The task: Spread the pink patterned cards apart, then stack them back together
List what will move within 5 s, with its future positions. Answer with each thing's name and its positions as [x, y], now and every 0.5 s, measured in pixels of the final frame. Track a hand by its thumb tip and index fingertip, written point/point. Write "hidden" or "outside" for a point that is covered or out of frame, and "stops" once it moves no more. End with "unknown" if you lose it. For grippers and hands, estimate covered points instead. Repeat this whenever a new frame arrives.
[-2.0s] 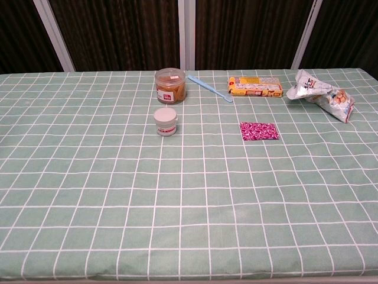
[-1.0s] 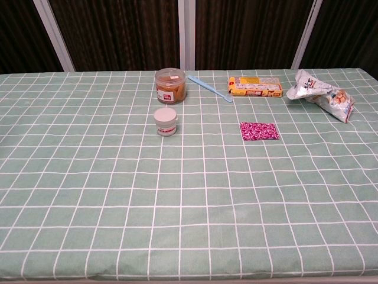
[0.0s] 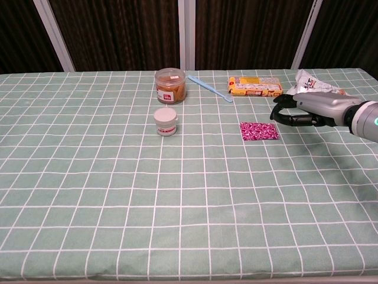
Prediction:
pink patterned card: [259, 131] [259, 131] [260, 135] [264, 148] [267, 159] [267, 161] [267, 166] stops
pink patterned card: [259, 131] [259, 131] [260, 133] [261, 138] [263, 141] [263, 141] [263, 141] [263, 141] [273, 142] [303, 148] [303, 148]
silver and black robot hand: [274, 115]/[271, 119] [261, 119]/[259, 122] [255, 126]/[254, 129] [260, 142]/[257, 144] [265, 152]/[261, 152] [265, 149]/[262, 149] [268, 149]/[263, 149] [250, 139]/[249, 140] [262, 144]/[260, 144] [298, 146]/[295, 144] [270, 135]/[269, 124]

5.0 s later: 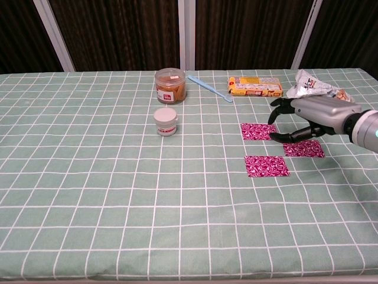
pink patterned card: [260, 132] [260, 132] [260, 132] [260, 132] [259, 127] [255, 141] [262, 158] [265, 164] stops
silver and black robot hand: [270, 135]/[269, 124] [267, 141]/[257, 119] [263, 141]/[256, 122] [261, 141]/[256, 123] [260, 135]/[255, 118] [260, 151]/[252, 132] [266, 168]/[257, 147] [270, 174]/[260, 153] [271, 173]/[261, 149] [299, 155]/[294, 134] [301, 158]/[297, 138]

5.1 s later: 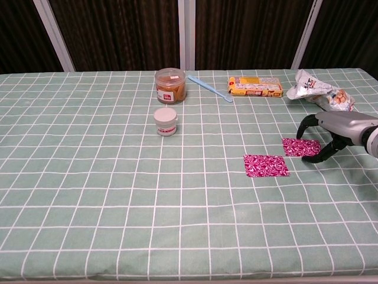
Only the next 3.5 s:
pink patterned card: [303, 148] [303, 148] [303, 147] [295, 142] [268, 158] [265, 163] stops
silver and black robot hand: [302, 159]/[298, 138] [300, 158]/[298, 139] [300, 156]/[298, 138] [292, 151]/[290, 133] [267, 167]/[262, 148] [265, 173]/[260, 153] [282, 154]/[276, 130] outside

